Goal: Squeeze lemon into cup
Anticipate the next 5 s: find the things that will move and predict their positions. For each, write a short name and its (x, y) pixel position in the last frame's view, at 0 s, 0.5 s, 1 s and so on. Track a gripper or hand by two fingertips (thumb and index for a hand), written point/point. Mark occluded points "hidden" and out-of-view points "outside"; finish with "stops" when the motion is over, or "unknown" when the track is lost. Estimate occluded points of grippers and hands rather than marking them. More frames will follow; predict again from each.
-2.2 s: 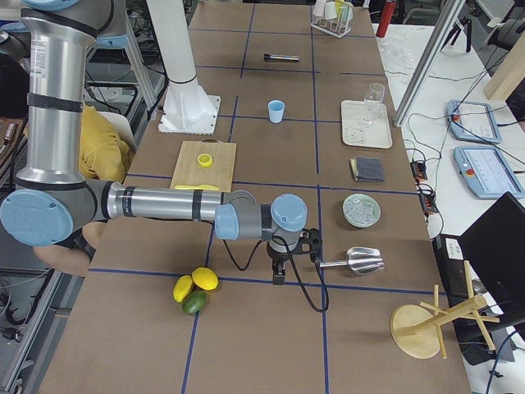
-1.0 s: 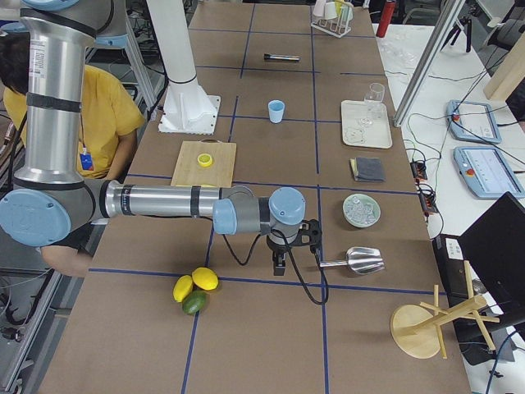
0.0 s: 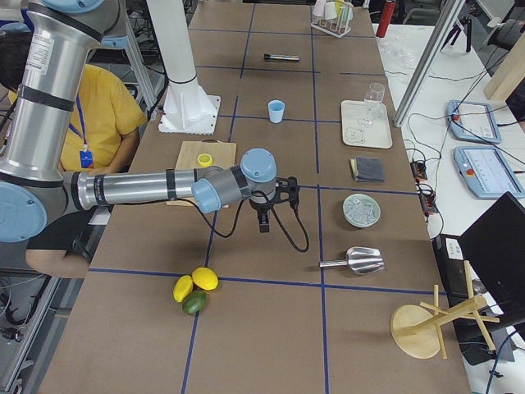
robot's right gripper: (264, 204)/(266, 230) (251, 179)/(252, 202) (233, 157)/(232, 177) (216, 150)/(214, 168) (209, 143)/(204, 159) (209, 147)/(204, 162) (209, 152)/(204, 167) (208, 154)/(203, 167) stops

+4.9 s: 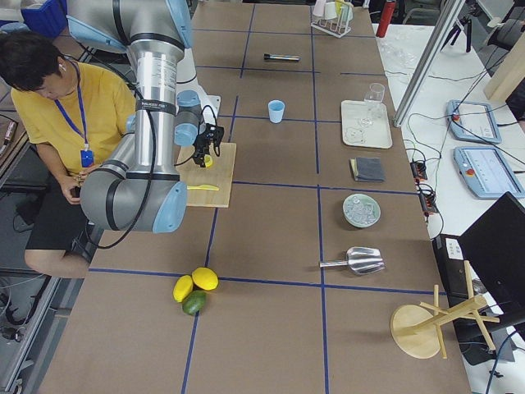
yellow lemon slice: (205, 158) (205, 157) (206, 155) (205, 152) (216, 140) (233, 125) (249, 110) (261, 102) (270, 100) (277, 99) (277, 101)
robot's right gripper: (207, 157)/(203, 167) (208, 155)/(204, 165) (208, 157)/(206, 162) (208, 156)/(206, 159) (210, 152)/(209, 155) (221, 137)/(220, 139) (246, 112)/(245, 115) (271, 97)/(270, 100) (277, 98)/(275, 102) (277, 101)/(274, 106) (277, 101)/(272, 108)

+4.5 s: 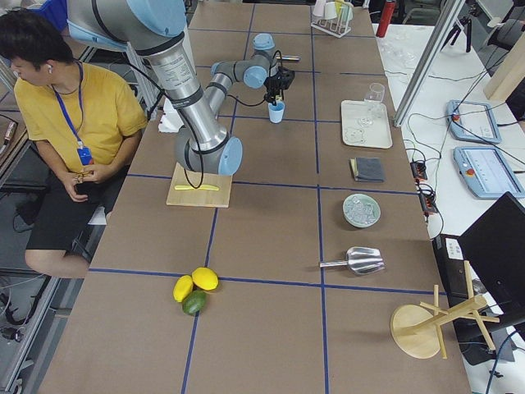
hand on the right: (81, 169)/(81, 180) (81, 170)/(82, 179) (80, 171)/(83, 178) (83, 174)/(84, 182) (86, 177)/(85, 188) (89, 181)/(87, 193) (83, 178)/(83, 187) (81, 176)/(81, 186) (79, 174)/(80, 185) stops
robot's left gripper: outside outside outside outside outside (289, 3)/(287, 7) (292, 26)/(291, 32) (291, 46)/(290, 52) (290, 54)/(290, 61) stops
robot's right gripper: (277, 100)/(274, 106) (277, 101)/(273, 108) (277, 101)/(272, 109) (277, 100)/(271, 110) (272, 99)/(263, 114) (271, 120)/(264, 136) (274, 139)/(270, 157) (274, 147)/(270, 165) (273, 153)/(269, 171) stops

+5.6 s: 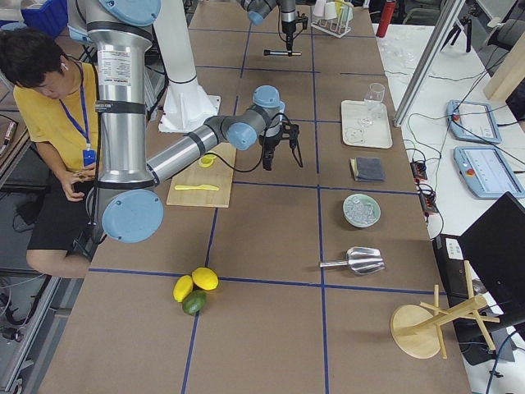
metal muddler with black tip: (282, 53) (284, 53) (286, 53) (288, 53) (290, 65) (292, 77) (292, 87) (289, 91) (284, 92) (282, 89) (282, 84)
robot's left gripper: (291, 52)/(290, 54) (296, 37)/(295, 39) (305, 39)/(303, 40) (299, 49)/(296, 49) (300, 64)/(298, 64) (302, 76)/(300, 77) (299, 82)/(297, 83) (299, 85)/(297, 87) (293, 86)/(291, 88) (288, 89)/(285, 92) (287, 87)/(285, 90)

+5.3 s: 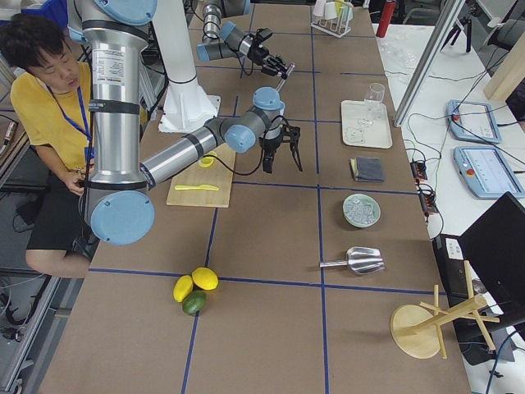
metal muddler with black tip: (282, 80) (290, 71) (288, 59) (285, 48) (283, 42) (282, 47) (280, 50) (280, 51) stops
hand on the right: (79, 171)/(82, 180) (77, 174)/(81, 182) (78, 174)/(81, 182) (78, 173)/(82, 182) (79, 172)/(82, 181) outside outside outside (97, 166)/(96, 174) stops
robot's left gripper: (290, 76)/(287, 79) (298, 65)/(295, 68) (301, 60)/(297, 62) (298, 45)/(296, 47) (291, 44)/(290, 46) (289, 49)/(289, 52) (289, 50)/(288, 52) (289, 50)/(289, 53) (287, 53)/(287, 56) stops
robot's right gripper: (273, 153)/(269, 172) (273, 154)/(269, 172) (273, 155)/(269, 174) (273, 156)/(269, 174) (273, 155)/(269, 174) (273, 158)/(268, 176) (275, 174)/(272, 195) (275, 181)/(272, 203) stops

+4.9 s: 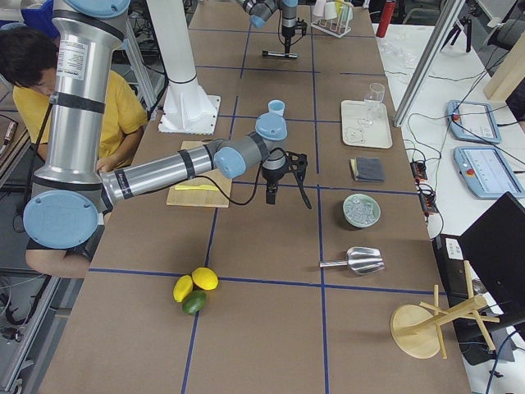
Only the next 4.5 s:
hand on the right: (97, 166)/(96, 174) (93, 168)/(93, 176) (89, 170)/(89, 178) stops
robot's left gripper: (288, 52)/(287, 57) (293, 41)/(290, 49) (302, 0)/(297, 7) outside outside outside outside outside outside outside
robot's right gripper: (275, 181)/(272, 203) (276, 183)/(272, 205) (269, 202)/(267, 226) (263, 221)/(263, 247) (262, 227)/(263, 254) (264, 233)/(266, 260) stops

